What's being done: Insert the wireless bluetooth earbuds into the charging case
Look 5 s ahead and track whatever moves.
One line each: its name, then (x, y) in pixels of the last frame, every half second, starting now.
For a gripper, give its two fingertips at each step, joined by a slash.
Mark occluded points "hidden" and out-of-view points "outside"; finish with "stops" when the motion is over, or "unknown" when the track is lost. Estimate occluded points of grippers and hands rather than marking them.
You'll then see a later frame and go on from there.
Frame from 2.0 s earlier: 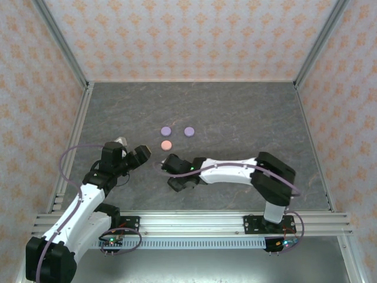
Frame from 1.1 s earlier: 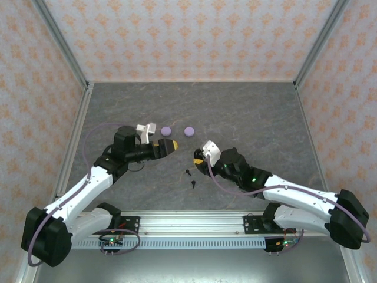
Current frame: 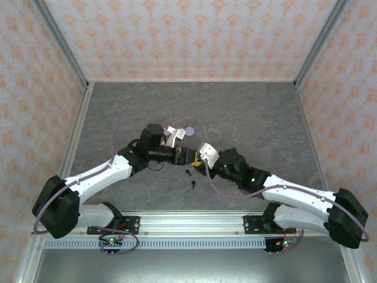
black charging case: (197, 156) (197, 157) (191, 146) (188, 142) (186, 140) (183, 138) (183, 137) (183, 137) (178, 141) (173, 145) (170, 148)
robot's left gripper: (192, 156)/(199, 157) (195, 159)/(198, 160) (192, 152)/(194, 152) (184, 139)/(186, 140) (182, 139)/(184, 141) (182, 140)/(184, 142) (183, 140)/(184, 143) (183, 141)/(185, 143) (177, 147)/(179, 149) (171, 150)/(173, 153) (171, 152)/(172, 155)
robot's right gripper: (195, 160)/(201, 152) (194, 161)/(200, 152) (195, 165)/(210, 147) (207, 160)/(224, 146) (204, 149)/(217, 136) (191, 139)/(202, 127) (188, 135)/(199, 123) (187, 131)/(198, 121) (204, 136)/(217, 131) (195, 161)/(204, 158) (192, 178)/(199, 176)

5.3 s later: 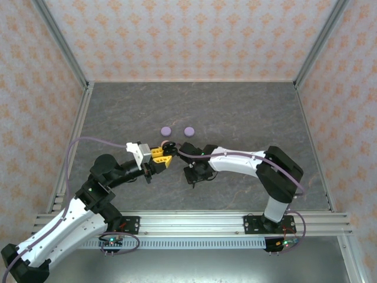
black charging case: (169, 149) (169, 149) (170, 150) (173, 151) (177, 152) (180, 152) (182, 153) (182, 153) (183, 153) (184, 152) (183, 149)
black earbud: (193, 184) hidden hidden hidden (199, 152) hidden hidden hidden hidden hidden hidden
robot's left gripper: (170, 153)/(171, 156) (170, 153)/(171, 156) (170, 153)/(171, 157) (171, 154)/(172, 157) (179, 157)/(181, 160) (183, 157)/(184, 160) (183, 157)/(184, 160) (184, 156)/(185, 159) (184, 157)/(185, 160) (184, 156)/(185, 159) (183, 151)/(185, 154)
robot's right gripper: (191, 179)/(197, 178) (191, 183)/(195, 182) (192, 181)/(194, 181) (201, 155)/(202, 155) (197, 143)/(198, 143) (186, 147)/(186, 147) (184, 148)/(185, 148) (184, 148)/(184, 147) (183, 151)/(185, 148) (187, 149)/(194, 138) (189, 148)/(198, 140)

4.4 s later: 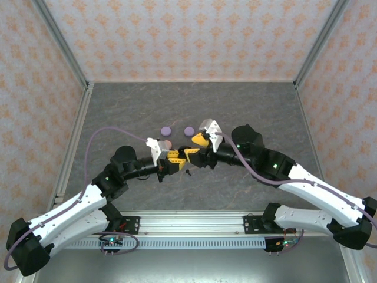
black charging case: (184, 153) (183, 150) (182, 147) (182, 147) (178, 150) (174, 153) (171, 156) (170, 156) (170, 156) (170, 155) (175, 153)
robot's left gripper: (184, 157)/(185, 160) (183, 151)/(185, 154) (183, 151)/(185, 154) (183, 151)/(185, 154) (182, 151)/(184, 154) (173, 157)/(175, 160) (171, 159)/(173, 162) (170, 160)/(172, 163) (170, 159)/(171, 163) (169, 159)/(171, 162) (174, 157)/(176, 160)
robot's right gripper: (186, 151)/(193, 140) (191, 147)/(200, 138) (179, 151)/(186, 145) (177, 153)/(184, 147) (190, 145)/(200, 137) (203, 148)/(215, 145) (188, 163)/(196, 160) (184, 171)/(190, 168) (185, 172)/(190, 170) (187, 172)/(190, 170) (195, 141)/(198, 140)

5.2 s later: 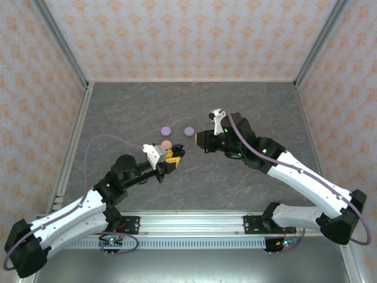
black charging case: (178, 152) (179, 149) (180, 148) (180, 148) (180, 148) (181, 150) (182, 150) hidden (184, 153) (189, 150) hidden
robot's left gripper: (177, 155)/(179, 157) (180, 152)/(182, 154) (180, 152)/(182, 154) (180, 152)/(182, 154) (180, 152)/(182, 154) (180, 152)/(182, 154) (182, 155)/(184, 158) (185, 155)/(186, 158) (185, 154)/(186, 157) (188, 152)/(190, 154) (190, 148)/(192, 149)
robot's right gripper: (197, 136)/(200, 135) (190, 140)/(192, 139) (184, 141)/(187, 141) (182, 143)/(185, 142) (183, 145)/(186, 144) (183, 142)/(197, 138) (184, 151)/(195, 145) (177, 151)/(183, 147) (182, 149)/(188, 143) (195, 143)/(208, 139) (218, 147)/(236, 149)

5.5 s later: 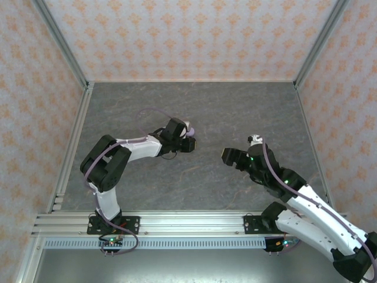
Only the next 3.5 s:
robot's left gripper: (191, 145)/(193, 145) (185, 146)/(194, 146) (174, 127)/(186, 127) (132, 130)/(151, 129) (118, 139)/(138, 139) (109, 145)/(129, 144) (119, 135)/(138, 136) (115, 131)/(135, 130)
robot's right gripper: (226, 151)/(243, 154) (235, 156)/(252, 160) (246, 145)/(270, 148) (270, 141)/(293, 149) (263, 137)/(284, 145) (256, 128)/(276, 133) stops

